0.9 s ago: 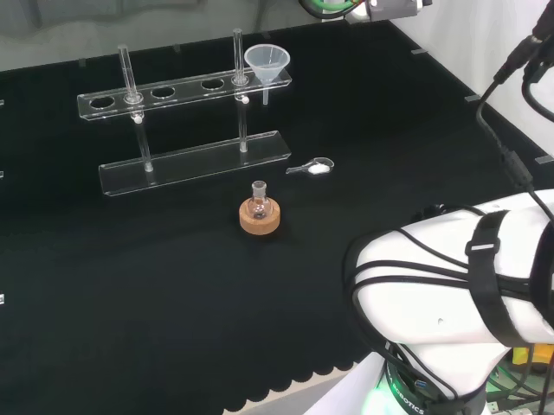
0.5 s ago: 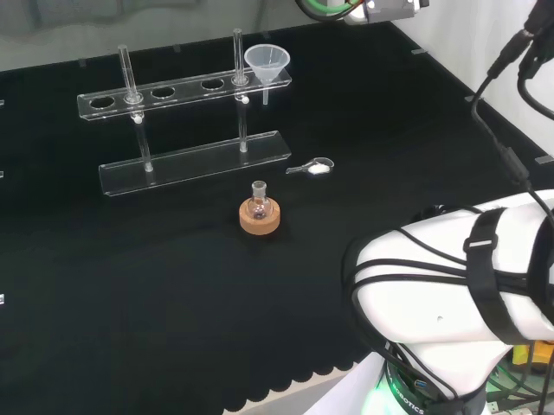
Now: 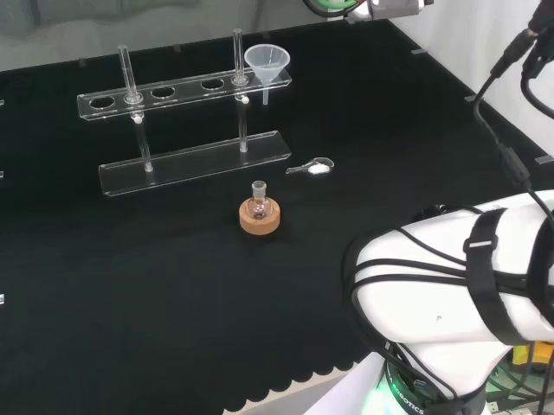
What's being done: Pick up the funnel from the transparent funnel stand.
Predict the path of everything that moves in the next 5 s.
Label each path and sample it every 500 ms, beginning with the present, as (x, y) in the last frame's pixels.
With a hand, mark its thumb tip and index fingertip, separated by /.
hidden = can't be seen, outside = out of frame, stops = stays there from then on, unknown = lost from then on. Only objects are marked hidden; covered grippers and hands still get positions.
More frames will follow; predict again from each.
robot hand: outside outside outside (276, 11)/(312, 2) (261, 34)/(300, 13) (253, 54)/(292, 28) (254, 63)/(289, 36) (257, 71)/(286, 43) (257, 74)/(282, 47) (258, 78)/(278, 51) (261, 79)/(276, 54)

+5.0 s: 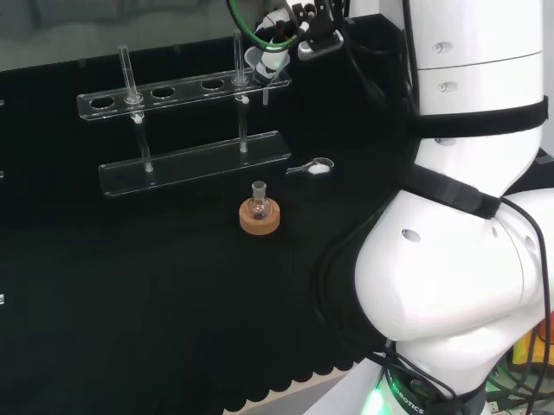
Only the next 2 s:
translucent plastic funnel: (267, 65) (267, 65) (268, 67) (269, 45) (271, 26)
robot hand: (261, 79)/(276, 54) (262, 81)/(272, 59) (264, 80)/(270, 60) (261, 62)/(268, 39) (262, 44)/(270, 21)

